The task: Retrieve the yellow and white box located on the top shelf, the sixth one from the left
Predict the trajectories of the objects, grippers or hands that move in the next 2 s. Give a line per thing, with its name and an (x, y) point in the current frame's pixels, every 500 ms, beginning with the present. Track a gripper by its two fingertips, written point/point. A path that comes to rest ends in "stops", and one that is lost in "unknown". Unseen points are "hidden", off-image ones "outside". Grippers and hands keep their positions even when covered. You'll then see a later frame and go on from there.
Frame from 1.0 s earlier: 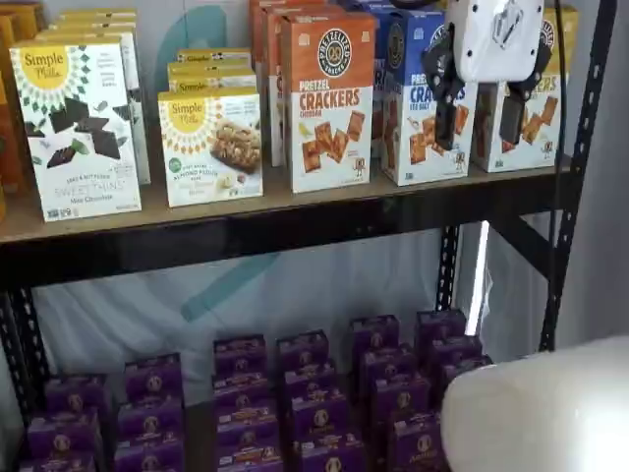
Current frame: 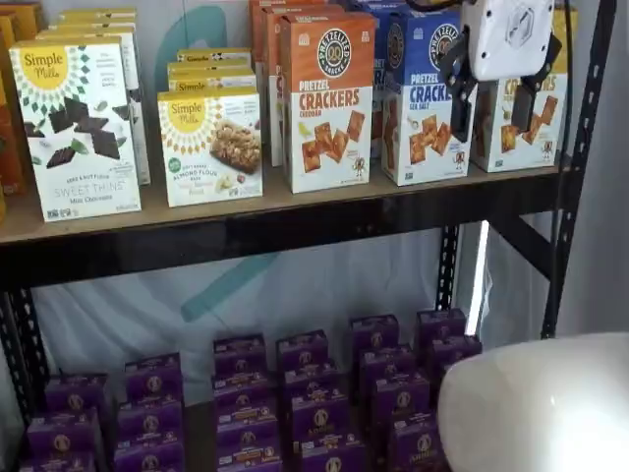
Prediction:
white gripper with black fingers: (461, 141)/(519, 133) (473, 134)/(528, 124) (482, 129)/(538, 119) (488, 125)/(543, 114) (500, 122)/(553, 111)

